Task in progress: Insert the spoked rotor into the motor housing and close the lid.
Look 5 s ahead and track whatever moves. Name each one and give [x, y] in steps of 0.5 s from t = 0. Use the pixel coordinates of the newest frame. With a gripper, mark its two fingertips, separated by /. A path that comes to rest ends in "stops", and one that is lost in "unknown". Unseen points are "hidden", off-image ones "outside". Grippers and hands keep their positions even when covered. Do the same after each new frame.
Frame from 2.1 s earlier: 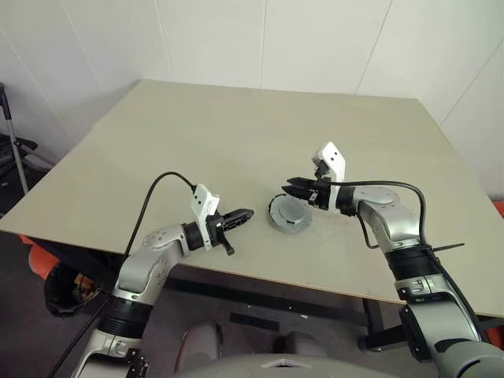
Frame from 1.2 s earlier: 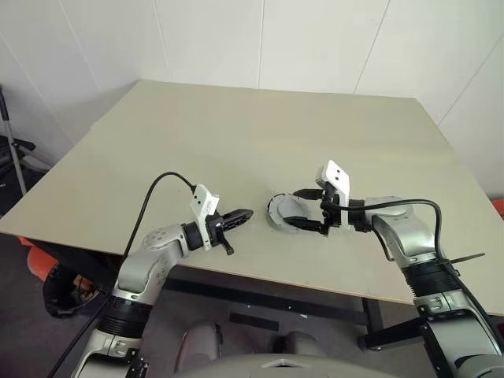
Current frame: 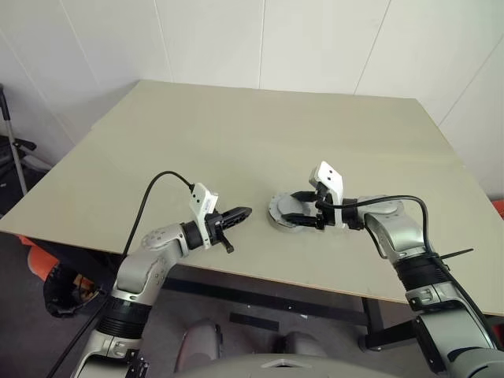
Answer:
left gripper: [252, 209]/[250, 211] [253, 209]/[252, 211] [254, 209]/[252, 211] [254, 209]/[252, 211] [254, 209]/[253, 211] [256, 206]/[255, 208] [263, 203]/[261, 205] [273, 206]/[271, 208] [283, 209]/[280, 210] [289, 212]/[287, 212] [292, 213]/[290, 214]
right gripper: [281, 216]/[291, 195] [280, 216]/[292, 196] [278, 216]/[291, 196] [278, 216]/[291, 196] [277, 216]/[292, 196] [277, 216]/[293, 197] [278, 217]/[295, 198] [278, 217]/[295, 198] [277, 217]/[295, 198] [278, 219]/[296, 199] [280, 222]/[301, 201]

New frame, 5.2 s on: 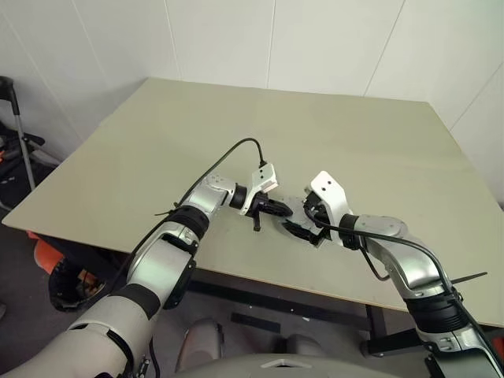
right gripper: [281, 223]/[303, 202] [295, 224]/[317, 205] [306, 214]/[329, 213] [321, 204]/[327, 209] [310, 208]/[320, 219] [298, 212]/[314, 229] [299, 209]/[312, 230] [301, 205]/[310, 229] [302, 211]/[308, 229] [304, 213]/[309, 228] [306, 215]/[310, 227]

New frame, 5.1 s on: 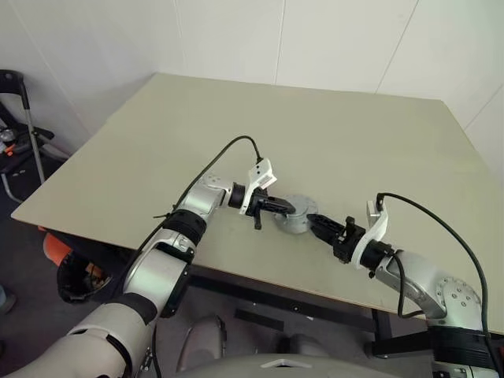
round gray lid: [296, 209] [294, 205] [289, 195] [280, 175] [276, 171] [270, 170] [267, 171] [263, 172] [254, 174] [226, 164] [202, 163]
gray cylindrical motor housing: [296, 215] [294, 211] [289, 201] [280, 181] [276, 178] [270, 177] [267, 178] [263, 180] [254, 181] [226, 170] [202, 168]
left gripper: [296, 210]/[294, 212] [289, 175]/[287, 177] [260, 189]/[257, 194] [252, 195]/[250, 213] [258, 173]/[261, 195] [262, 171]/[261, 196] [263, 170]/[260, 193] [264, 169]/[259, 190] [257, 171]/[251, 190] [228, 158]/[225, 175] [203, 155]/[202, 172]
right gripper: [306, 215]/[310, 227] [306, 212]/[309, 224] [300, 203]/[304, 215] [291, 184]/[295, 197] [287, 181]/[291, 193] [281, 180]/[286, 193] [278, 182]/[283, 194] [275, 183]/[280, 195] [279, 173]/[289, 191] [298, 191]/[325, 187] [302, 206]/[332, 195]

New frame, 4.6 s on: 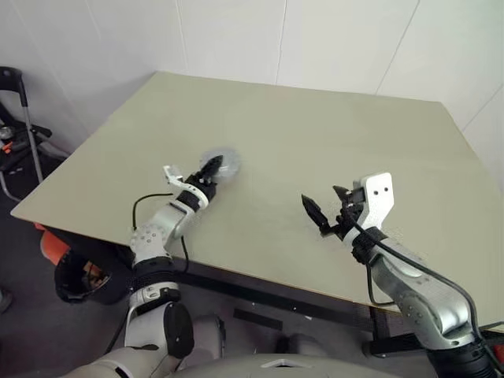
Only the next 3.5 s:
round gray lid: [220, 162] [198, 163] [190, 172] [186, 177] [181, 182] [181, 184] [185, 182] [186, 182]
gray cylindrical motor housing: [220, 168] [198, 168] [191, 176] [186, 181] [182, 185] [181, 188] [186, 186] [187, 186]
left gripper: [223, 155]/[220, 172] [198, 155]/[198, 172] [191, 165]/[191, 181] [186, 172]/[187, 187] [182, 179]/[182, 194] [191, 183]/[183, 199] [229, 167]/[206, 169] [242, 181]/[214, 165]
right gripper: [302, 195]/[332, 186] [302, 209]/[332, 198] [297, 217]/[326, 202] [296, 218]/[325, 205] [295, 218]/[324, 206] [295, 218]/[324, 207] [302, 218]/[333, 209] [316, 215]/[352, 208]

